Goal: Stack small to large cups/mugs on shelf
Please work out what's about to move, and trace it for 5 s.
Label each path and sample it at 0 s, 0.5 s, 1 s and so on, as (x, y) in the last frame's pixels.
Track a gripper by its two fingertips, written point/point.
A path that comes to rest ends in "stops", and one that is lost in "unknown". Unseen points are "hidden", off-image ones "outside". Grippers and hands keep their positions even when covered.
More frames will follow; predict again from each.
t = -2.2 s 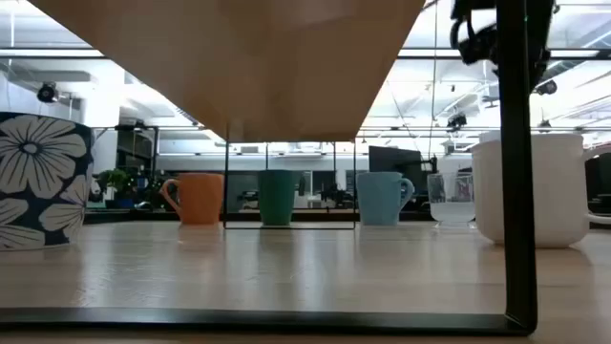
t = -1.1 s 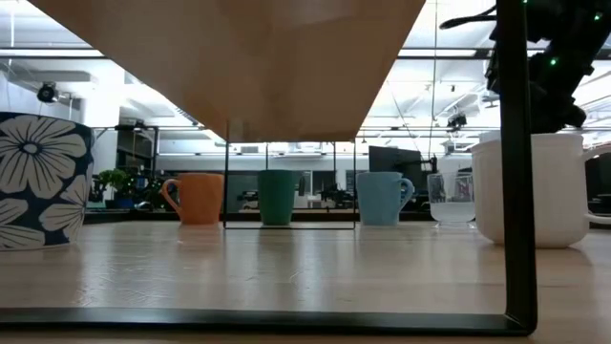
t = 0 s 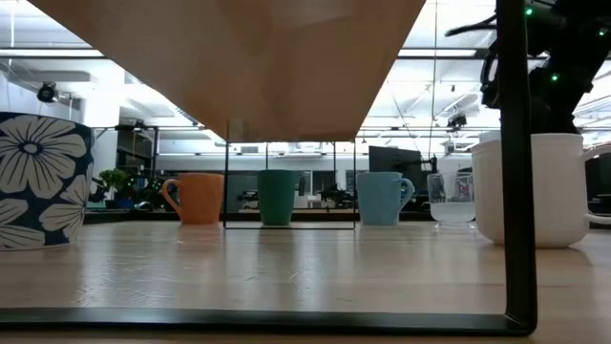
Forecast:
clear glass cup: (453, 199) (453, 199) (453, 199) (453, 199) (453, 199) (453, 199) (453, 199) (453, 199) (452, 198) (453, 192) (453, 186)
robot's right gripper: (492, 206)/(499, 208) (493, 203)/(498, 205) (492, 203)/(495, 205) (494, 224)/(498, 223) (483, 218)/(488, 216) (481, 217)/(485, 216) (480, 217)/(483, 216) (475, 215)/(477, 214) (476, 215)/(477, 215) (476, 215)/(477, 215) (477, 199)/(477, 199)

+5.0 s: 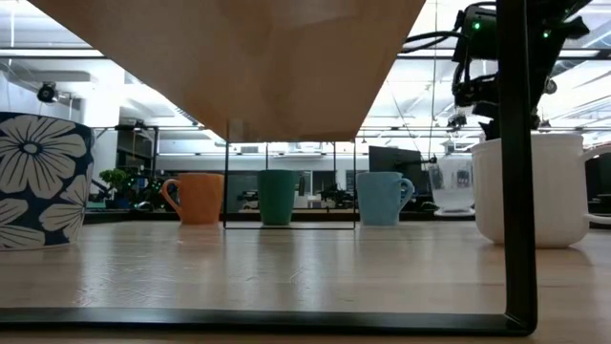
clear glass cup: (453, 186) (441, 128) (423, 77) hidden hidden hidden hidden hidden hidden hidden hidden
robot's right gripper: (477, 199)/(477, 199) (478, 154)/(479, 154) (447, 92)/(448, 92) (404, 73)/(404, 74) (353, 48)/(352, 49) (331, 72)/(331, 73) (330, 72)/(330, 73) (335, 79)/(334, 80) (327, 94)/(327, 95) (329, 100)/(328, 101) (329, 101)/(328, 101)

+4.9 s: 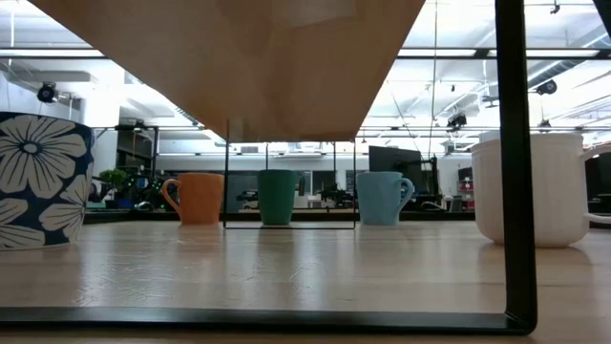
robot's right gripper: (329, 101)/(328, 101) (328, 109)/(328, 110) (322, 110)/(322, 111) (335, 103)/(335, 104) (342, 107)/(342, 108) stops

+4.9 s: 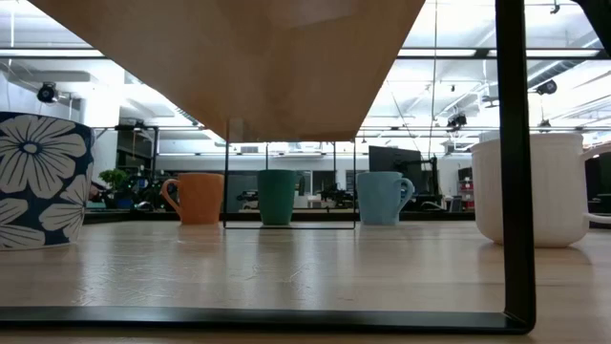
robot's right gripper: (343, 106)/(342, 107) (344, 104)/(342, 109) (352, 100)/(349, 105) (341, 7)/(345, 12) (385, 20)/(391, 21) (405, 55)/(413, 55) (412, 63)/(419, 65) (413, 68)/(420, 68) (423, 50)/(428, 49) (436, 42)/(441, 42) (473, 70)/(476, 72)

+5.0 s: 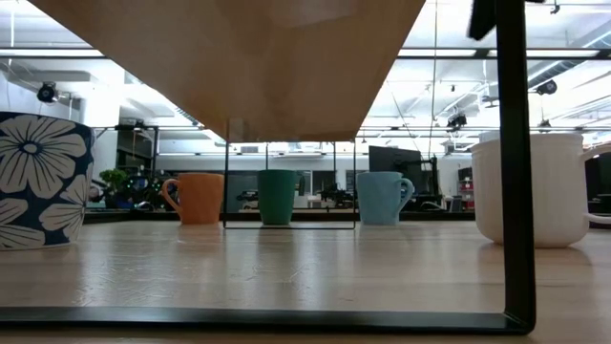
robot's right gripper: (467, 71)/(471, 73) (481, 81)/(484, 83) (526, 114)/(531, 116) outside outside outside outside outside outside outside outside

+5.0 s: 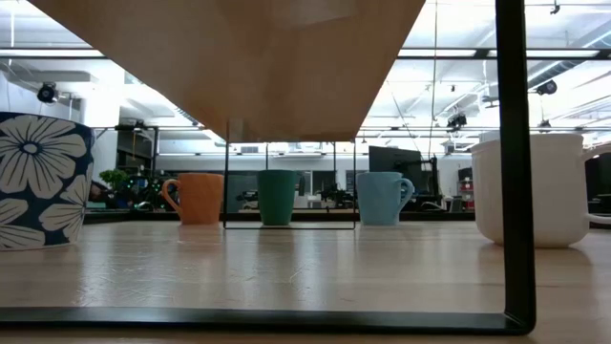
large white mug: (537, 190) (537, 190) (535, 189) (533, 187) (532, 185) (488, 124) (461, 63) (489, 12) (480, 2) (447, 0) hidden
robot's right gripper: outside outside (609, 221)/outside outside (600, 217)/(601, 218) (543, 162)/(545, 164) (482, 74)/(483, 76) (463, 29)/(463, 29) (451, 6)/(451, 7) outside outside

